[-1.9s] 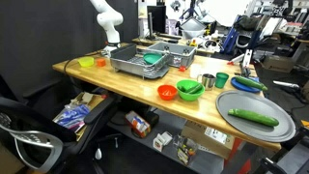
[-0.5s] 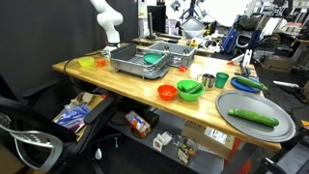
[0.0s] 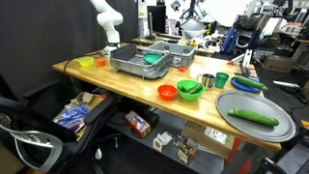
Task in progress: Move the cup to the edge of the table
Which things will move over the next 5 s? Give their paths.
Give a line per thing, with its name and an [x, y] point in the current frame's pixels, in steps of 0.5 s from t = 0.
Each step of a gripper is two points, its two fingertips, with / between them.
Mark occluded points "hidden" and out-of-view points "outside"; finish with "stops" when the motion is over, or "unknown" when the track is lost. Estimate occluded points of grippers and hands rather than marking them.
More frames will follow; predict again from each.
gripper: [276, 2]/outside [283, 10]/[262, 2] [292, 29]/[267, 26] [292, 30]/[267, 26] [275, 26]/[252, 20] [253, 42]/[232, 36] [247, 51]/[227, 45] [246, 51]/[227, 45] [236, 59]/[218, 54] [221, 66]/[206, 60] [222, 65]/[206, 59]

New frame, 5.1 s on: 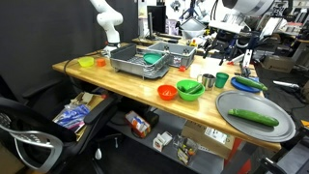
gripper: [220, 65]/[205, 59] [208, 73]/[199, 66] [207, 76]/[199, 69] [205, 75]/[199, 69] [200, 76]/[198, 71] [199, 78]/[199, 74] [199, 79]/[200, 75] [198, 81]/[198, 79] [198, 79]/[198, 78] [198, 78]/[198, 77] [198, 75]/[197, 74]

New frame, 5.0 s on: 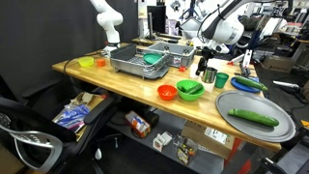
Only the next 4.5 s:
stainless steel cup: [209, 75] [212, 79] [220, 79] [219, 83] [216, 88] [208, 93] [209, 99] [211, 102] stops
gripper: [198, 75]/[197, 74] [202, 79]/[201, 78] [209, 81]/[207, 79] [209, 83]/[207, 81] [208, 95]/[206, 93] [202, 99]/[199, 98] [208, 108]/[204, 107] [211, 110]/[208, 108] [211, 112]/[208, 111] [215, 108]/[204, 105]

